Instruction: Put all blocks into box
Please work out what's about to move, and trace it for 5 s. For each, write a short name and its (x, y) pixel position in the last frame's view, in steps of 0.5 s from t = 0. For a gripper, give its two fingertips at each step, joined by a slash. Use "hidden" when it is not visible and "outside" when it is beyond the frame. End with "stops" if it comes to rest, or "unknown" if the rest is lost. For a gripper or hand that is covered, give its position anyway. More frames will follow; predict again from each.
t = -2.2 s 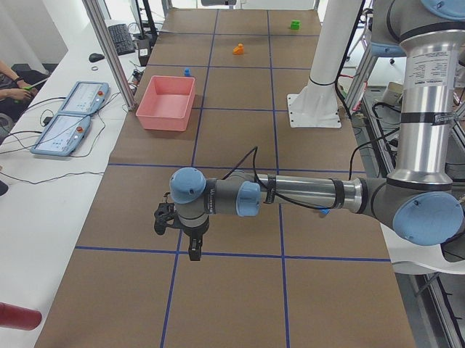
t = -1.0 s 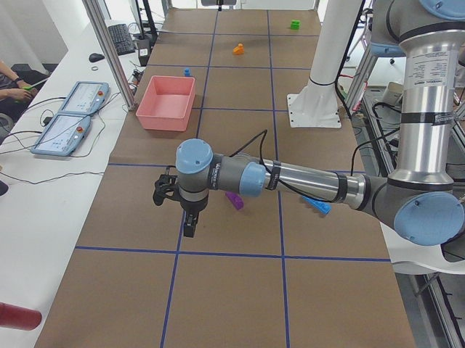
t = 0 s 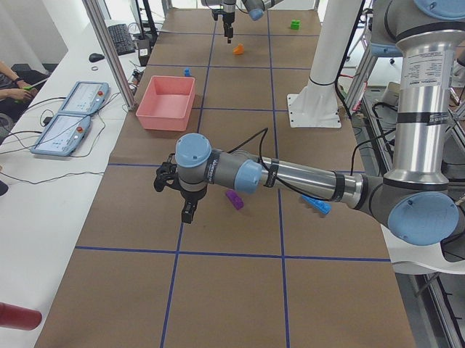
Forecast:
orange block: (238, 50) (238, 50) (238, 50) (237, 48) (234, 44) (232, 41) (226, 36) (219, 33) (213, 31) (209, 26) (201, 26)
robot's left gripper: (190, 219)/(198, 195) (191, 220)/(199, 197) (191, 221)/(199, 197) (190, 219)/(198, 196) (190, 219)/(198, 195) (189, 216)/(198, 193) (199, 202)/(210, 183) (219, 200)/(233, 184) (227, 201)/(241, 187) (230, 203)/(245, 190) (233, 207)/(247, 193)
robot's right gripper: (229, 44)/(226, 37) (234, 48)/(231, 42) (238, 51)/(234, 45) (242, 53)/(238, 47) (243, 52)/(241, 50) (238, 47)/(237, 44) (231, 40)/(230, 38) (222, 38)/(221, 37) (216, 37)/(214, 35) (214, 31)/(212, 30) (210, 27)/(207, 26)

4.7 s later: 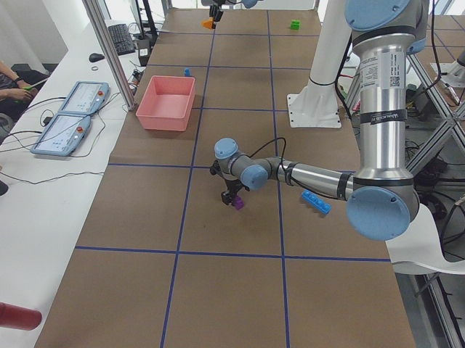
orange block: (208, 24) (194, 28) (180, 32) (170, 52) (159, 73) (158, 92) (157, 106) stops
purple block: (234, 199) (236, 198) (238, 196) (233, 186) (228, 176) (210, 145) (192, 115) (179, 95) (168, 85) (162, 83) (158, 86)
robot's left gripper: (233, 204)/(247, 191) (233, 207)/(247, 194) (237, 201)/(243, 196) (238, 191)/(243, 185) (229, 179)/(234, 173) (217, 159)/(221, 153) (202, 120)/(204, 113) (183, 96)/(183, 89) (173, 88)/(174, 82) (166, 88)/(166, 82) (161, 93)/(161, 87)
robot's right gripper: (212, 29)/(210, 28) (203, 28)/(201, 26) (186, 38)/(184, 36) (173, 62)/(172, 59) (164, 79)/(163, 76) (165, 83)/(163, 75) (168, 72)/(168, 63) (173, 56)/(173, 48) (179, 55)/(178, 46) (183, 62)/(181, 54) (186, 71)/(183, 63)

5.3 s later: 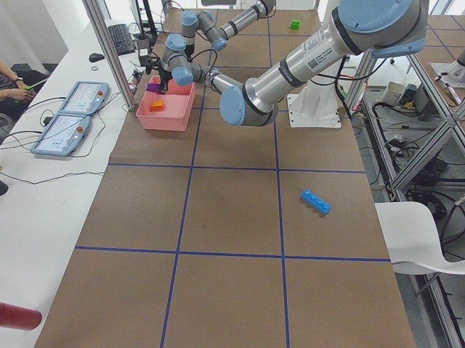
small blue block: hidden hidden hidden hidden hidden (166, 55) (166, 69) (166, 81) (168, 90) (170, 100) (171, 102)
robot's left gripper: (161, 93)/(161, 88) (160, 94)/(160, 89) (159, 94)/(159, 81) (162, 82)/(161, 66) (182, 103)/(180, 86) (213, 139)/(214, 123) (245, 162)/(249, 147) (267, 178)/(276, 164) (288, 195)/(298, 180) (306, 195)/(316, 180) (311, 201)/(320, 187)
robot's right gripper: (188, 74)/(185, 65) (189, 77)/(186, 68) (188, 76)/(186, 71) (182, 71)/(181, 68) (174, 59)/(174, 57) (166, 55)/(166, 53) (164, 68)/(165, 66) (165, 82)/(165, 79) (165, 86)/(165, 81) (163, 77)/(165, 69) (169, 60)/(172, 53)

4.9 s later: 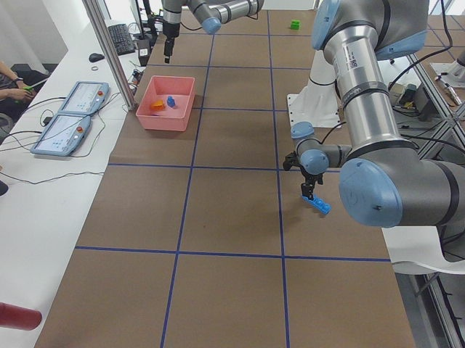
long blue block: (315, 202) (315, 202) (315, 202) (316, 200) (315, 189) (304, 165) (285, 147) (258, 134) (249, 125) (244, 116) (239, 108)
robot's left gripper: (311, 199)/(320, 185) (311, 206)/(321, 192) (313, 207)/(322, 194) (316, 205)/(323, 195) (320, 195)/(323, 190) (315, 172)/(316, 166) (282, 150)/(283, 143) (259, 138)/(261, 131) (252, 128)/(253, 121) (245, 117)/(247, 111) (242, 113)/(244, 106)
robot's right gripper: (167, 63)/(169, 56) (177, 50)/(180, 44) (189, 40)/(190, 33) (200, 32)/(200, 24) (204, 28)/(203, 21) (218, 28)/(216, 20) (234, 28)/(232, 20) (250, 22)/(247, 15) (264, 22)/(262, 14) (276, 22)/(274, 16) (283, 21)/(282, 15)

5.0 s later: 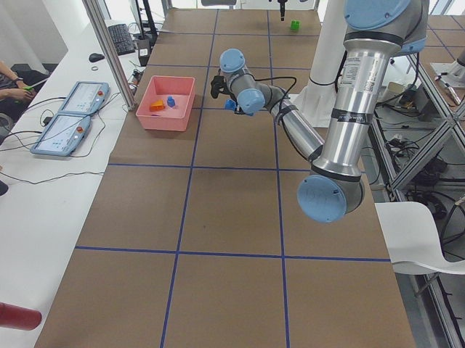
long blue block: (239, 107) (238, 107) (237, 107) (232, 104) (226, 101) (220, 99) (215, 97) (206, 86) (196, 74) (187, 78) (178, 91)
green block: (295, 25) (295, 25) (295, 25) (295, 25) (295, 25) (295, 25) (295, 25) (298, 23) (301, 20) (303, 18) (304, 15)
robot's left gripper: (242, 113)/(244, 106) (242, 113)/(243, 106) (240, 113)/(241, 106) (237, 109)/(239, 103) (227, 105)/(229, 99) (222, 105)/(224, 99) (216, 103)/(218, 97) (211, 98)/(213, 92) (200, 82)/(201, 76) (184, 74)/(186, 68) (169, 84)/(171, 79)
robot's right gripper: (283, 21)/(283, 15) (283, 22)/(284, 16) (287, 24)/(287, 18) (290, 25)/(290, 19) (291, 26)/(290, 21) (291, 29)/(290, 23) (293, 28)/(293, 23) (294, 28)/(294, 26) (299, 25)/(298, 23) (305, 19)/(304, 17) (306, 17)/(305, 15)

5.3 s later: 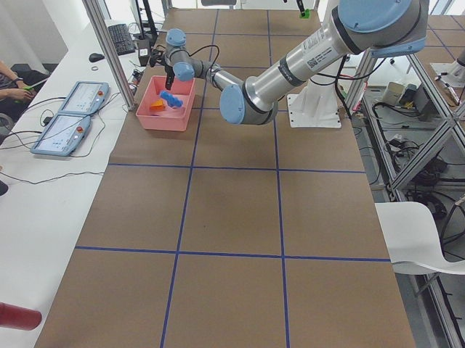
small blue block: (171, 102) (167, 98) (163, 95) (163, 95) (163, 95) (163, 95) hidden hidden (163, 95) stops
long blue block: (171, 99) (173, 104) (175, 110) (175, 110) (175, 110) (175, 110) hidden hidden (175, 110) stops
green block: (305, 14) (293, 15) (281, 17) (253, 8) (223, 3) (192, 3) (169, 16) (164, 43) (166, 68) (171, 84) (176, 97)
robot's left gripper: (169, 89)/(171, 82) (170, 90)/(174, 76) (172, 87)/(175, 73) (173, 89)/(175, 75) (175, 98)/(177, 83) (176, 107)/(177, 92) (156, 115)/(157, 98) (137, 135)/(136, 115) (131, 155)/(131, 134) (132, 171)/(135, 150) (139, 205)/(146, 183)
robot's right gripper: (304, 17)/(303, 15) (295, 16)/(294, 14) (281, 19)/(281, 16) (254, 11)/(254, 8) outside outside (165, 18)/(166, 14) (160, 45)/(160, 42) (161, 68)/(161, 63) (162, 68)/(163, 60) (178, 49)/(177, 40)

